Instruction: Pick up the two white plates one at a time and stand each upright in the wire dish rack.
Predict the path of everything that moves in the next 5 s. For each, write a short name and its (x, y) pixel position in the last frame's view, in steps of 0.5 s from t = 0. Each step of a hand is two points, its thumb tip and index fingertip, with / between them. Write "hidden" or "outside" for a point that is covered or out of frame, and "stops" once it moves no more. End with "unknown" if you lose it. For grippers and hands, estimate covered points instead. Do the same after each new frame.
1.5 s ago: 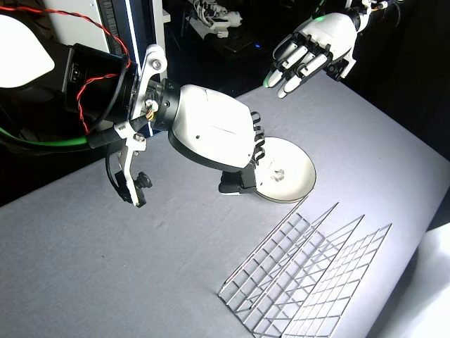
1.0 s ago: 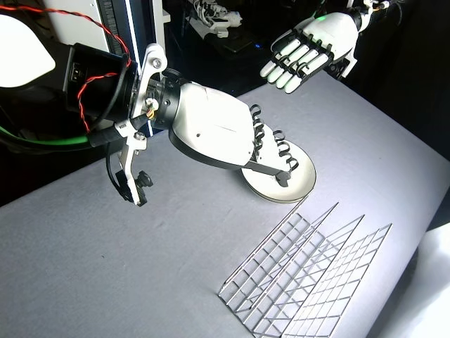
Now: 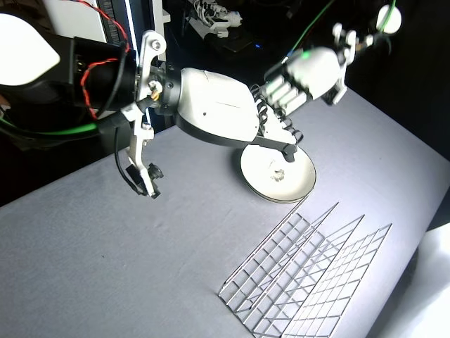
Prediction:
white plate: (278, 169) (278, 169) (278, 169) (278, 169) (278, 169) (278, 168) (276, 166) (267, 169) stops
left robot hand: (226, 126)/(287, 137) (224, 124)/(281, 132) (221, 122)/(274, 127) (219, 123)/(271, 125) (214, 139)/(263, 139) (216, 146)/(267, 143) (216, 154)/(272, 146) (210, 172)/(274, 146) (207, 185)/(270, 155) (210, 191)/(264, 162) (216, 191)/(261, 166)
right robot hand: (265, 80)/(256, 97) (272, 96)/(263, 123) (278, 113)/(270, 148) (284, 118)/(276, 154) (287, 118)/(278, 153) (285, 118)/(278, 153) (281, 118)/(276, 154) (266, 125)/(260, 157) (264, 127)/(258, 159) stops

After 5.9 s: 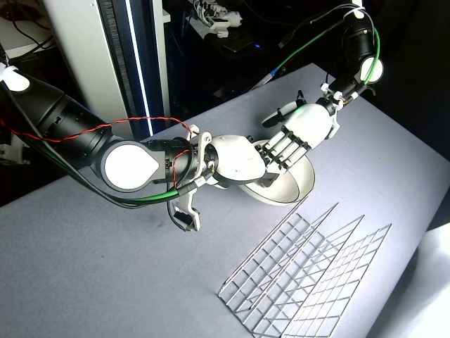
white plate: (266, 172) (267, 172) (268, 172) (271, 165) (273, 152) (278, 141) (288, 135) (298, 130) (309, 125) (316, 136) (324, 146)
left robot hand: (237, 182)/(264, 167) (240, 180)/(263, 166) (244, 178)/(263, 164) (252, 162)/(273, 152) (259, 147)/(280, 136) (266, 134)/(289, 123) (275, 126)/(300, 118) (284, 120)/(311, 113) (294, 114)/(323, 109) (301, 122)/(332, 119) (309, 130)/(342, 129)
right robot hand: (263, 125)/(256, 159) (274, 117)/(268, 154) (285, 109)/(281, 148) (304, 95)/(312, 135) (314, 92)/(330, 132) (312, 92)/(326, 134) stops

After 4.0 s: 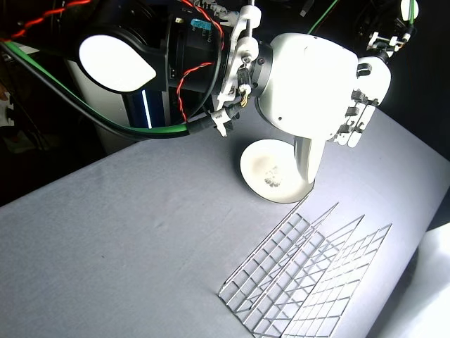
white plate: (309, 125) (316, 136) (324, 146) (330, 160) (330, 187) (324, 221) (310, 250) (292, 272) (272, 292) (273, 289) (276, 288)
wire dish rack: (304, 275) (304, 275) (304, 275) (304, 275) (304, 275) (304, 275) (304, 275) (300, 273) (295, 272) stops
left robot hand: (294, 114)/(323, 109) (301, 122)/(332, 119) (309, 130)/(342, 129) (315, 141)/(350, 143) (314, 164)/(354, 172) (308, 197)/(346, 209) (292, 234)/(327, 251) (276, 251)/(306, 273) (260, 263)/(286, 289) (259, 244)/(302, 289) (274, 213)/(394, 262)
right robot hand: (312, 92)/(326, 136) (312, 93)/(325, 136) (311, 94)/(325, 137) (309, 95)/(322, 138) (299, 99)/(310, 140) (287, 107)/(297, 145) (280, 114)/(286, 153) (283, 118)/(288, 158) (287, 122)/(294, 161) stops

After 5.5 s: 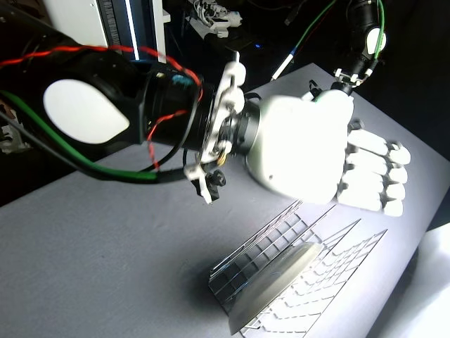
white plate: hidden hidden (291, 168) (292, 168) (292, 168) (292, 169) (291, 169) (290, 169) (289, 169) (281, 163) (276, 155)
left robot hand: (304, 141)/(406, 155) (274, 157)/(361, 155) (245, 173)/(316, 154) (233, 183)/(294, 157) (244, 185)/(298, 160) (251, 186)/(302, 163) (258, 185)/(300, 163) (265, 182)/(297, 163) (271, 180)/(293, 163) (266, 168)/(287, 154) (264, 154)/(286, 144)
right robot hand: (284, 123)/(292, 162) (283, 122)/(292, 162) (282, 122)/(291, 162) (282, 122)/(291, 162) (282, 122)/(291, 162) (282, 122)/(291, 162) (283, 121)/(292, 160) (284, 120)/(294, 158) (285, 118)/(295, 156) (307, 105)/(324, 146) (320, 92)/(341, 134)

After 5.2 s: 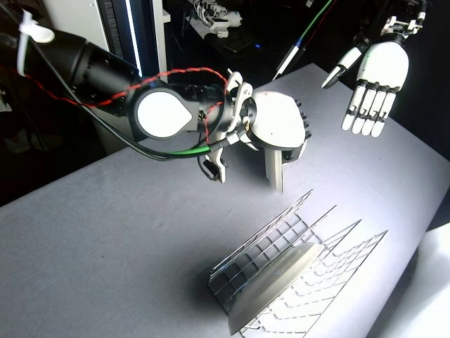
white plate: (276, 288) (276, 288) (276, 288) (276, 288) (276, 288) (276, 288) (276, 288) (270, 293) (267, 295) stops
white plate: (274, 151) (284, 144) (297, 136) (317, 127) (332, 134) (322, 168) (312, 202) (306, 214) (303, 219) stops
left robot hand: (264, 148)/(286, 141) (273, 137)/(297, 131) (284, 126)/(310, 121) (303, 116)/(332, 114) (316, 121)/(348, 125) (307, 152)/(338, 160) (299, 183)/(328, 195) (294, 196)/(321, 209) (293, 192)/(330, 200) (296, 177)/(349, 174) (298, 162)/(369, 149)
right robot hand: (323, 87)/(345, 129) (329, 88)/(354, 128) (334, 88)/(361, 128) (335, 87)/(359, 130) (343, 91)/(365, 134) (337, 96)/(361, 138) (332, 101)/(356, 142) stops

